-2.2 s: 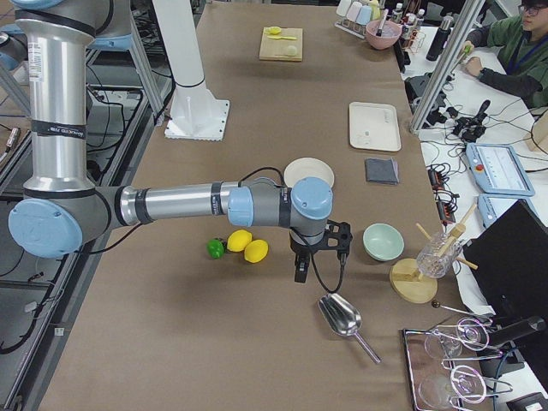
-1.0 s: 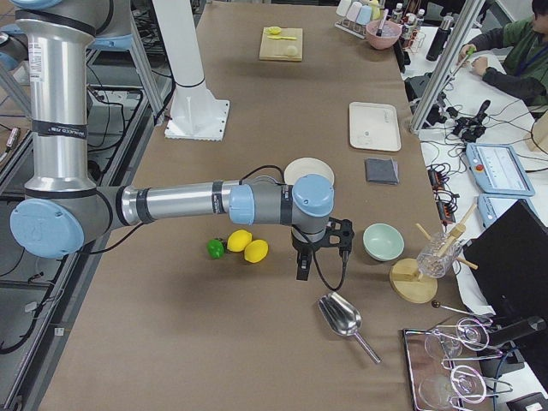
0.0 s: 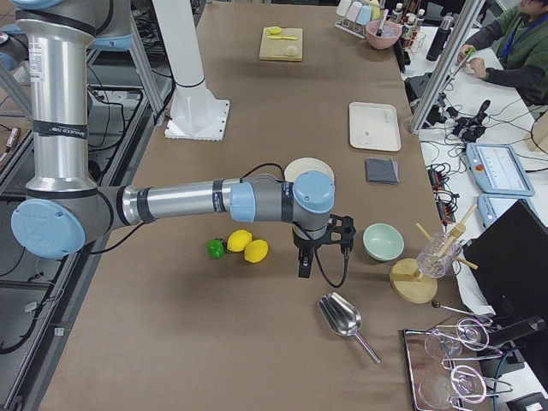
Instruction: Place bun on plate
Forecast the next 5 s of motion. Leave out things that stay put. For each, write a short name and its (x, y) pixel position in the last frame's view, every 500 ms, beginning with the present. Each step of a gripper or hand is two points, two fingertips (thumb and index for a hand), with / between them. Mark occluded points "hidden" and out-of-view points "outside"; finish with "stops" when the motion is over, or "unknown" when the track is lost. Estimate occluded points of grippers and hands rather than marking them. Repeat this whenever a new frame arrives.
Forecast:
hand on the left: (467, 53)/(459, 58) (468, 53)/(459, 58) (468, 53)/(460, 58) (469, 54)/(461, 58) (474, 55)/(467, 59) stops
robot's right gripper: (306, 242)/(304, 272) (307, 242)/(304, 272) (306, 243)/(303, 273) (306, 244)/(302, 274) (306, 244)/(303, 274) (306, 244)/(302, 274) (309, 230)/(308, 259) (312, 195)/(314, 220) (314, 184)/(316, 206) (308, 180)/(309, 199) (303, 184)/(303, 203)

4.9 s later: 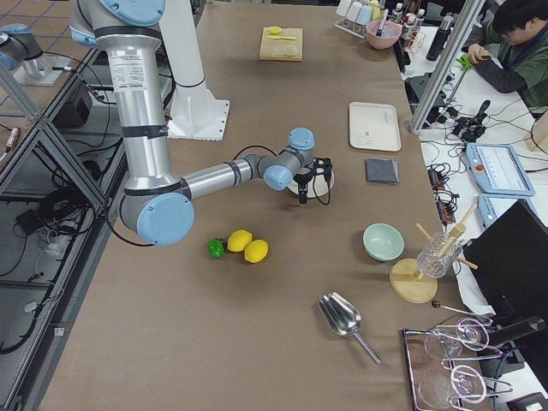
round cream plate: (310, 179) (310, 174) (309, 168) (313, 139) (314, 120) (303, 111) (295, 110) (293, 114) stops
robot's left gripper: outside outside outside outside outside (305, 8)/(306, 12) (301, 23)/(302, 27) (298, 29)/(298, 33) (295, 33)/(295, 38) (291, 40)/(291, 46) (287, 43)/(285, 50)
robot's right gripper: (303, 183)/(303, 202) (303, 188)/(303, 198) (310, 185)/(310, 187) (316, 156)/(315, 157) (308, 135)/(308, 135) (296, 125)/(296, 126) (289, 124)/(289, 124) (287, 129)/(287, 130) (291, 126)/(289, 134) (304, 115)/(298, 132) (309, 115)/(303, 132)

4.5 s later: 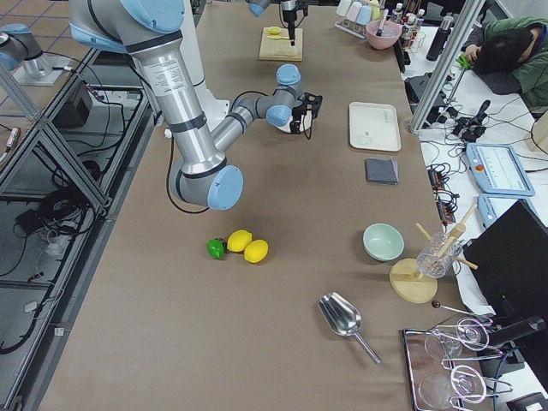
small pale bun: (290, 51) (290, 51) (290, 51) (291, 50) (293, 48) (298, 46) (305, 49) (309, 58) (306, 74) (298, 94) (290, 107)
robot's left gripper: (291, 40)/(291, 46) (287, 43)/(285, 50) (289, 49)/(287, 54) (289, 50)/(287, 55) (290, 50)/(290, 51) (294, 46)/(294, 47) (304, 46)/(304, 46) (309, 56)/(309, 57) (300, 79)/(300, 81) (294, 97)/(294, 98) (286, 106)/(286, 110)
robot's right gripper: (304, 115)/(298, 132) (309, 115)/(303, 132) (312, 117)/(306, 134) (313, 119)/(307, 136) (314, 118)/(308, 135) (321, 123)/(315, 140) (327, 158)/(325, 176) (314, 208)/(314, 230) (293, 240)/(293, 266) (291, 250)/(291, 278) (291, 250)/(291, 278)

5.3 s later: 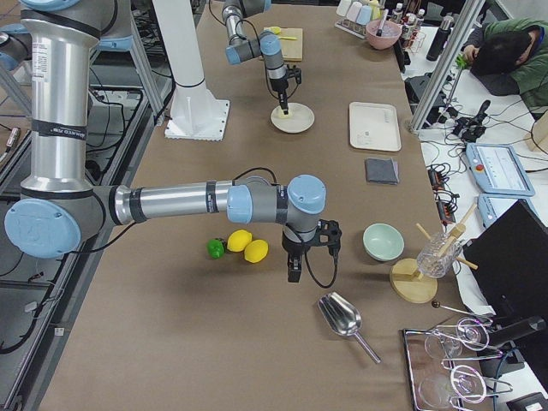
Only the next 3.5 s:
robot's left gripper: (285, 111)/(285, 115) (285, 112)/(285, 116) (299, 97)/(299, 102) (325, 46)/(324, 55) outside/(333, 5) outside outside outside

